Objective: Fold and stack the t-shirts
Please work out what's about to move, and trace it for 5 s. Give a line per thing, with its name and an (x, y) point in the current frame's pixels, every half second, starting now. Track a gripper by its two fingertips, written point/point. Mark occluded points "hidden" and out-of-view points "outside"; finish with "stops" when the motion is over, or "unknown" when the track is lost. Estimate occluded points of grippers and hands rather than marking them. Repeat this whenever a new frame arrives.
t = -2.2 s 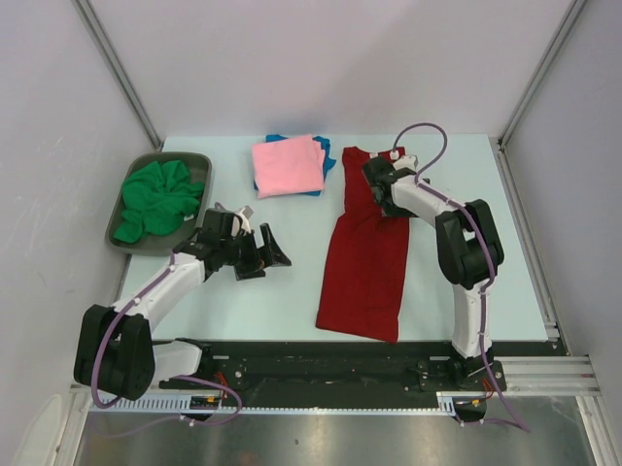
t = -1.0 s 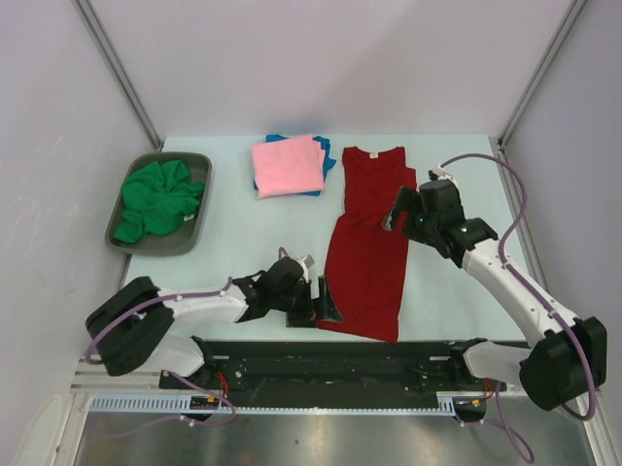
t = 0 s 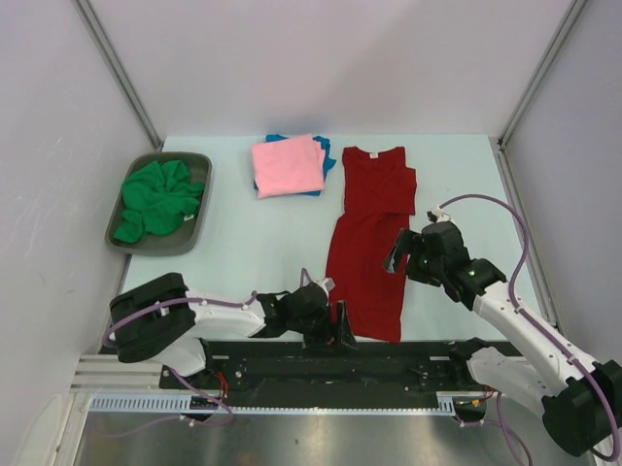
robot's left gripper: (332, 347)/(357, 344) (312, 342)/(341, 336) (316, 346)/(343, 337) (305, 315)/(331, 307) (322, 312)/(330, 309) (322, 313)/(336, 308) (334, 317)/(334, 316) (331, 316)/(331, 316) (331, 316)/(331, 316) (327, 319)/(327, 319) (329, 335)/(329, 335)
robot's right gripper: (385, 263)/(413, 271) (382, 264)/(411, 272) (385, 264)/(415, 272) (384, 266)/(414, 274) (385, 267)/(414, 275) (386, 279)/(416, 286) (388, 282)/(417, 290) (386, 308)/(408, 318) (382, 323)/(398, 333) (390, 332)/(392, 333) (393, 329)/(393, 329)

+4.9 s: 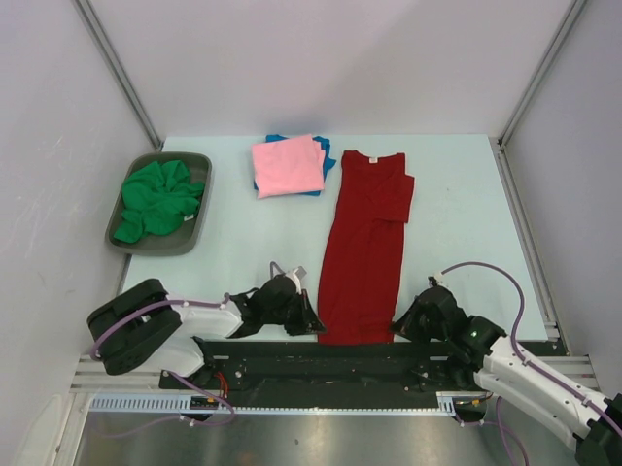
dark red t-shirt: (367, 249) (366, 254) (368, 242) (368, 229) (368, 227) (367, 224) stops
robot's left gripper: (326, 330)/(326, 330) (332, 338)/(332, 338) (338, 300)/(338, 300) (340, 271)/(340, 271) (343, 250)/(343, 250) (346, 235)/(346, 235) (336, 208)/(353, 192) (310, 200)/(325, 182) (315, 263)/(334, 251) (328, 259)/(339, 254) (336, 267)/(336, 267)
robot's right gripper: (392, 329)/(392, 329) (395, 329)/(395, 329) (394, 310)/(394, 310) (405, 277)/(405, 277) (402, 262)/(402, 262) (403, 248)/(403, 248) (397, 203)/(405, 211) (412, 173)/(431, 194) (404, 238)/(430, 253) (409, 243)/(435, 258) (400, 264)/(425, 278)

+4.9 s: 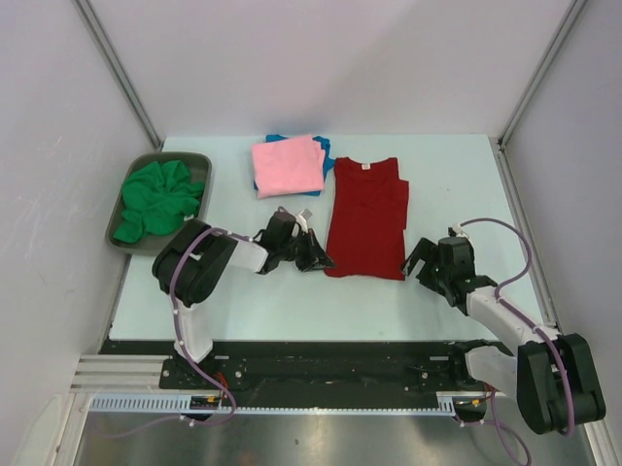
dark red t-shirt: (368, 219) (367, 222) (367, 222) (364, 236) (360, 247) (356, 247) (351, 246) (350, 244) stops
robot's left gripper: (336, 266)/(336, 266) (338, 272)/(338, 272) (338, 273)/(338, 273) (337, 285)/(337, 285) (336, 311)/(336, 311) (345, 318)/(345, 318) (339, 268)/(339, 268) (325, 253)/(325, 253) (323, 229)/(323, 229) (298, 213)/(316, 196) (319, 220)/(335, 212)
robot's right gripper: (401, 266)/(426, 280) (396, 265)/(411, 274) (398, 274)/(398, 274) (399, 279)/(399, 279) (399, 301)/(399, 301) (399, 292)/(399, 292) (388, 255)/(388, 255) (379, 230)/(379, 230) (372, 214)/(372, 214) (366, 192)/(389, 205) (352, 162)/(374, 171)

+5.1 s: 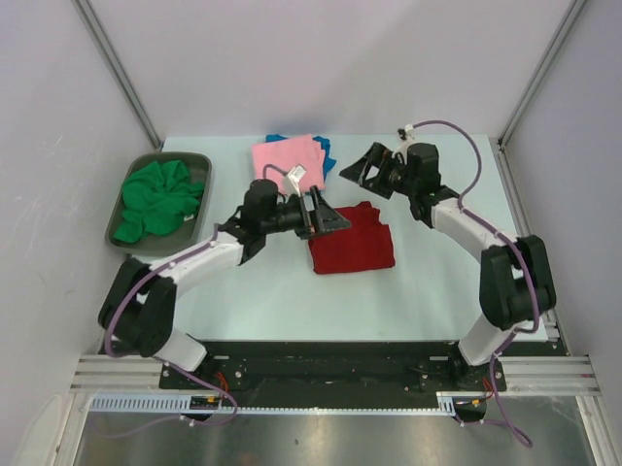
robot's left gripper: (333, 229)/(349, 222) (344, 240)/(359, 234) (343, 251)/(356, 247) (342, 219)/(356, 217) (286, 245)/(312, 243) (258, 275)/(287, 271) (249, 273)/(279, 266) (252, 275)/(281, 268) (262, 276)/(290, 268) (287, 286)/(306, 271) (296, 287)/(305, 267)
robot's right gripper: (342, 172)/(361, 182) (330, 200)/(342, 214) (336, 205)/(348, 218) (349, 173)/(364, 181) (346, 220)/(380, 205) (362, 293)/(377, 262) (373, 293)/(380, 267) (359, 274)/(367, 248) (357, 258)/(357, 258) (356, 255)/(356, 255) (354, 252)/(354, 252)

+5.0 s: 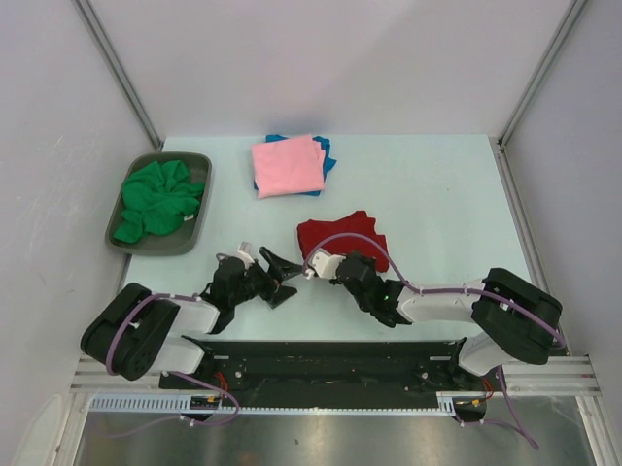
dark red t-shirt: (342, 243) (342, 244) (342, 245) (345, 254) (348, 263) (351, 265) (345, 228) (333, 192) (333, 167) (323, 141) (301, 150)
robot's left gripper: (296, 288)/(305, 267) (316, 285)/(317, 262) (324, 279)/(326, 256) (325, 267)/(331, 245) (328, 265)/(334, 244) (337, 257)/(337, 256) (338, 207)/(338, 206) (333, 175)/(334, 175) (330, 148)/(330, 147) (316, 122)/(316, 121) (284, 141)/(285, 140)
robot's right gripper: (354, 252)/(354, 252) (353, 256)/(353, 256) (353, 257)/(353, 257) (354, 254)/(354, 254) (354, 266)/(354, 266) (352, 296)/(355, 287) (362, 266)/(390, 247) (386, 241)/(423, 243) (364, 266)/(398, 262) (357, 269)/(391, 265) (353, 269)/(387, 264)

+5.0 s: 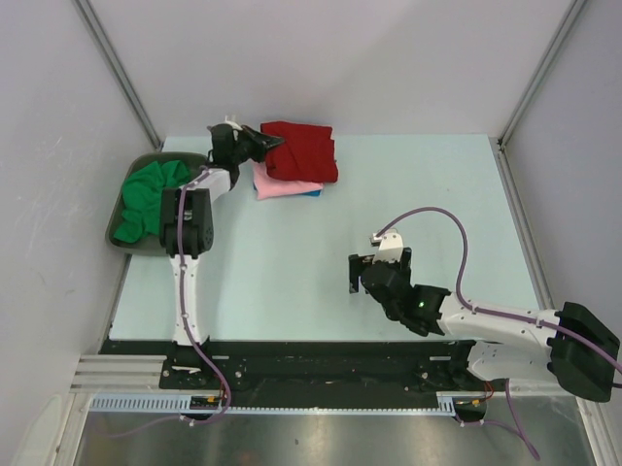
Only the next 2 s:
dark red t-shirt: (299, 151) (287, 149) (287, 160) stops
robot's left gripper: (283, 140)/(283, 140) (270, 135)/(270, 135) (262, 165)/(266, 142) (232, 193)/(248, 168) (239, 197)/(264, 178)
robot's right gripper: (353, 269)/(387, 264) (351, 271)/(385, 265) (351, 271)/(384, 266) (356, 260)/(390, 258) (364, 239)/(399, 241)

